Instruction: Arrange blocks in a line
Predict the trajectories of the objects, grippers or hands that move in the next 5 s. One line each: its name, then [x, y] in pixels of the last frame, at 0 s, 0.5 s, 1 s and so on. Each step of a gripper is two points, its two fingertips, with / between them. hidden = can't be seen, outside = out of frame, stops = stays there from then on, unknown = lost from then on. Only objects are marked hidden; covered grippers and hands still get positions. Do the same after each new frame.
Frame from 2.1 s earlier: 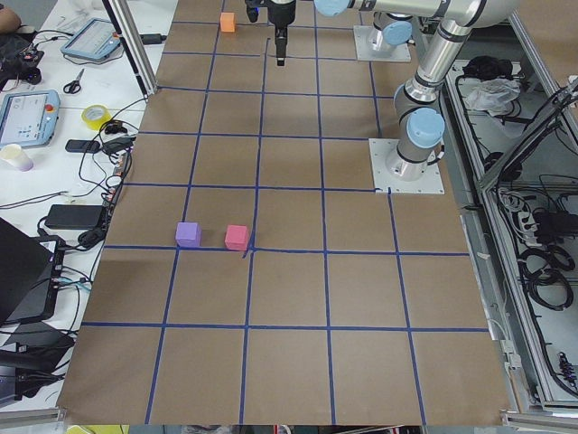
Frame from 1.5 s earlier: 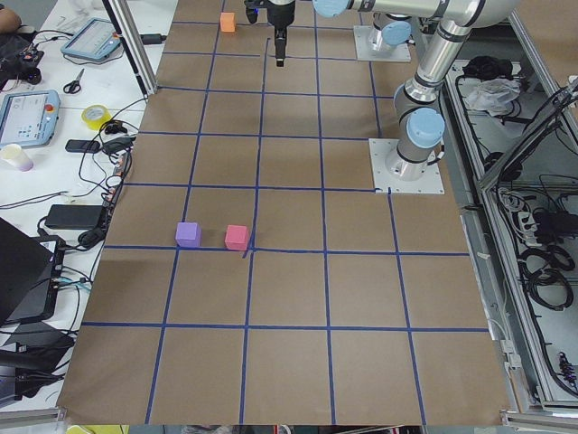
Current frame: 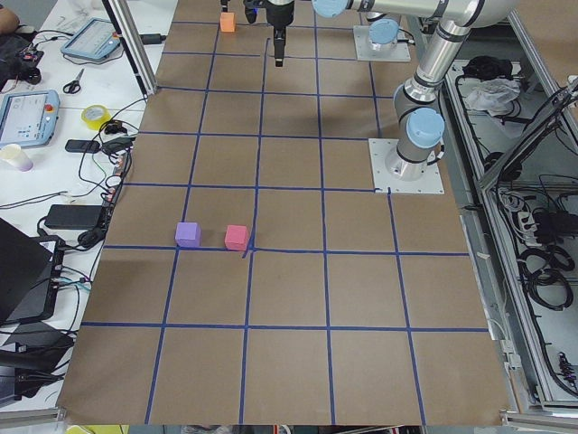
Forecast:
orange block: [228, 22] [227, 21] [226, 21] [225, 22] [223, 29] [226, 55] [227, 70] [227, 81] [227, 90] stops
left gripper: [225, 13]/[227, 4] [225, 17]/[227, 9] [226, 21]/[227, 13] [225, 25]/[226, 18] [223, 32]/[223, 26] [227, 58]/[225, 51] [228, 73]/[226, 66] [228, 85]/[226, 77] [228, 94]/[227, 86] [227, 93]/[227, 83] [226, 79]/[226, 70]
right gripper: [279, 67]/[280, 56] [279, 67]/[280, 56] [278, 67]/[279, 56] [278, 67]/[279, 56] [278, 67]/[279, 56] [277, 68]/[278, 57] [276, 69]/[276, 58] [274, 71]/[275, 60] [269, 74]/[269, 63] [248, 80]/[248, 69] [228, 96]/[228, 85]

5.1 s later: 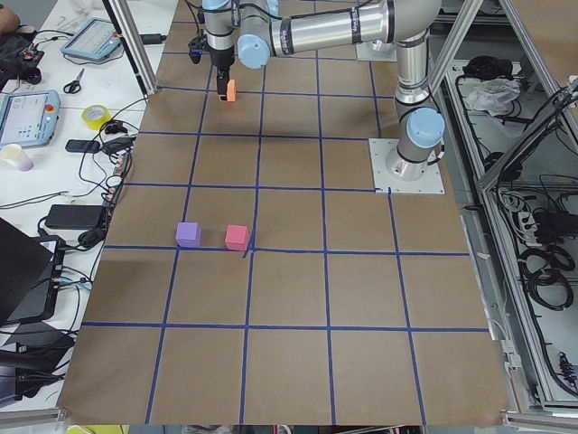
orange block: [227, 90] [227, 90] [227, 90] [227, 90] [227, 90] [223, 90] [216, 99] [206, 119] [205, 161] [206, 208] [207, 230]
right gripper: [223, 99]/[223, 89] [224, 98]/[224, 87] [225, 96]/[225, 86] [226, 94]/[226, 85] [227, 97]/[227, 87] [222, 97]/[223, 87] [215, 106]/[215, 96] [206, 127]/[204, 116] [202, 169]/[202, 157] [200, 217]/[203, 204] [200, 239]/[204, 226]

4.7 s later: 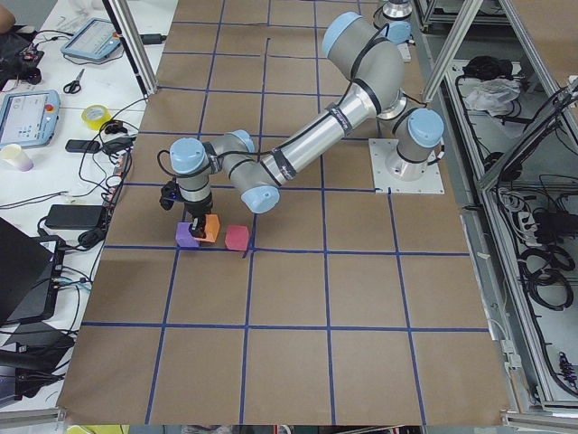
right gripper: [199, 237]/[203, 223] [201, 241]/[205, 227] [202, 243]/[206, 230] [203, 245]/[208, 231] [204, 247]/[209, 231] [205, 249]/[210, 231] [205, 247]/[210, 228] [204, 226]/[209, 208] [229, 162]/[232, 147] [254, 99]/[255, 87] [268, 70]/[268, 59]

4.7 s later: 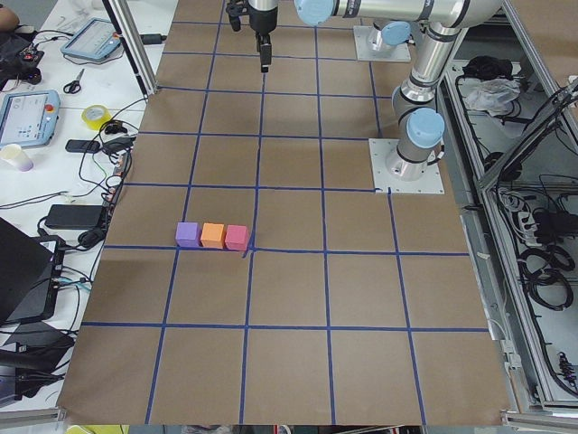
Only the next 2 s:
right gripper: [265, 72]/[265, 61] [271, 68]/[271, 57] [275, 65]/[276, 54] stops

